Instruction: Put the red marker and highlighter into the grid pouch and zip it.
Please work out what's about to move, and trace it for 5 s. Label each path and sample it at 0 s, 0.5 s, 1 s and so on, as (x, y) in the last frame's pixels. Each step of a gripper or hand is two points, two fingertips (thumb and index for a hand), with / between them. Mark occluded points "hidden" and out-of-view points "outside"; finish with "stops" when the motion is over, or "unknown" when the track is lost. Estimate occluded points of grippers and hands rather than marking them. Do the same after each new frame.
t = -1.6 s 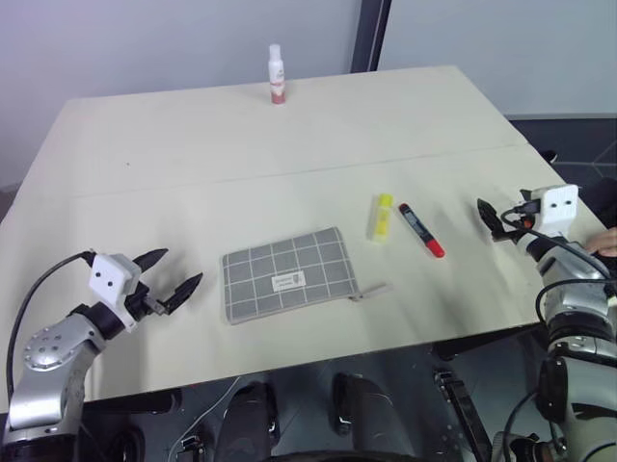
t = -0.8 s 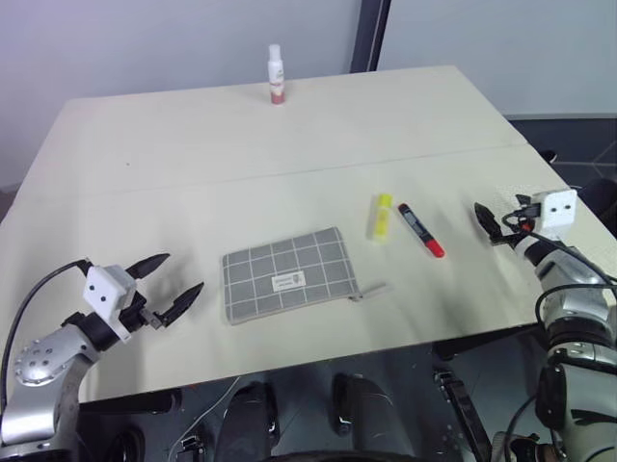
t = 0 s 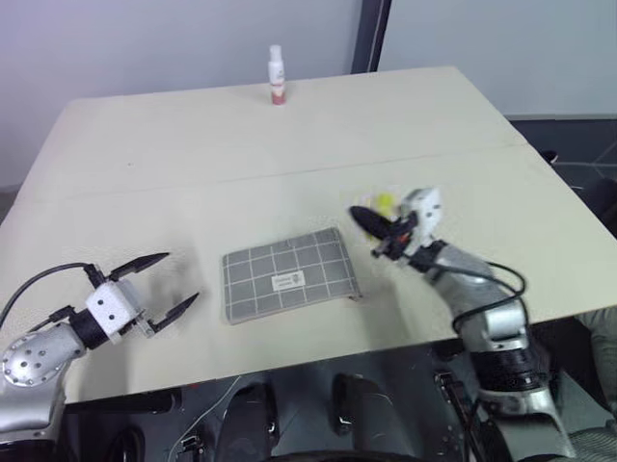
gray grid zipper pouch: (288, 274) (288, 274) (288, 273) (281, 257) (276, 243) (275, 231) (278, 221) (290, 217) (287, 212) (280, 211) (280, 212)
left gripper: (170, 253)/(200, 293) (215, 261)/(227, 305) (253, 275)/(249, 311) (248, 275)/(242, 288) (240, 259)/(237, 269) (239, 249)/(238, 258) (251, 243)/(250, 253) (262, 233)/(263, 243) (258, 226)/(259, 236) (251, 226)/(252, 235) (252, 229)/(253, 238)
right gripper: (349, 210)/(354, 206) (338, 237)/(343, 233) (329, 257)/(333, 254) (327, 250)/(346, 230) (322, 244)/(348, 222) (315, 238)/(335, 230) (304, 230)/(309, 225) (269, 253)/(276, 242) (288, 266)/(308, 229) (339, 241)/(370, 218) (358, 230)/(380, 221)
human hand: outside outside (543, 338)/(549, 359) (545, 339)/(550, 359) (546, 341)/(550, 361) (545, 341)/(550, 362) (544, 340)/(549, 361) (544, 340)/(549, 361) (545, 337)/(550, 358) (535, 337)/(541, 354) (531, 337)/(537, 351)

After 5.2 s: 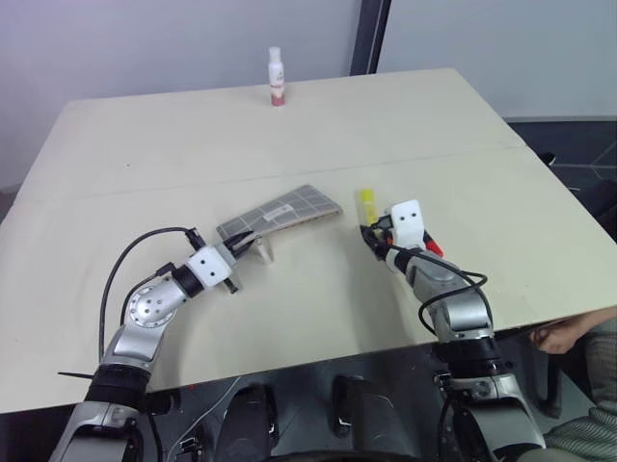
gray grid zipper pouch: (281, 213) (281, 211) (282, 214) (297, 225) (304, 227) (303, 225) (305, 225) (308, 224) (309, 224) (312, 224) (315, 225)
yellow highlighter: (371, 214) (353, 233) (335, 240) (313, 244) hidden hidden hidden hidden hidden hidden hidden
red and black marker: (421, 230) (421, 230) (421, 230) (421, 230) (421, 230) (421, 230) (421, 230) (414, 231) (379, 243) (361, 245) (364, 253)
left gripper: (254, 231)/(255, 240) (254, 229)/(255, 237) (257, 232)/(257, 242) (272, 241)/(269, 252) (275, 239)/(273, 249) (272, 235)/(271, 244) (274, 235)/(273, 245) (277, 236)/(276, 246) (280, 237)/(279, 247) (283, 237)/(281, 247) (285, 236)/(284, 246)
right gripper: (361, 225)/(375, 220) (354, 247)/(367, 237) (343, 256)/(353, 241) (321, 254)/(328, 239) (309, 268)/(317, 234) (359, 260)/(385, 229) (407, 246)/(432, 232) (416, 245)/(427, 239) (388, 254)/(395, 243) (372, 256)/(378, 244) (375, 264)/(379, 251)

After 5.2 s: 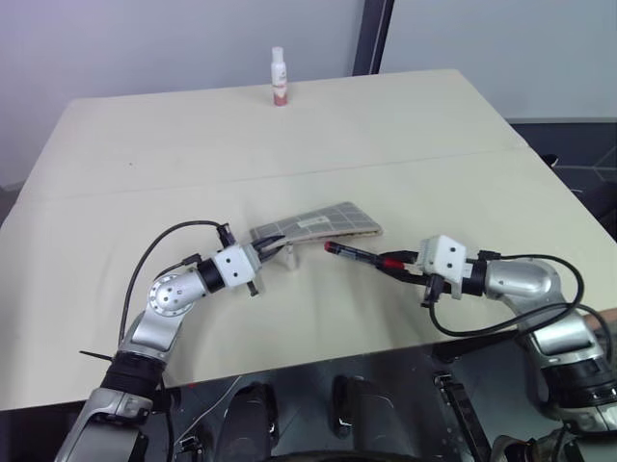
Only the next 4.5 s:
gray grid zipper pouch: (316, 225) (316, 226) (328, 228) (334, 230) (339, 230) (342, 229) (338, 228) (335, 228) (332, 230) (322, 234)
left gripper: (285, 236)/(284, 245) (288, 236)/(287, 246) (300, 239)/(298, 251) (307, 240)/(304, 251) (312, 239)/(308, 249) (315, 240)/(310, 251) (309, 238)/(305, 249) (298, 234)/(299, 250) (259, 222)/(273, 245) (175, 205)/(212, 227)
right gripper: (376, 268)/(380, 254) (373, 255)/(377, 243) (351, 258)/(359, 241) (331, 271)/(345, 248) (308, 276)/(328, 250) (296, 265)/(301, 255) (327, 257)/(330, 252) (378, 251)/(388, 245) (392, 266)/(410, 249) (408, 295)/(424, 259)

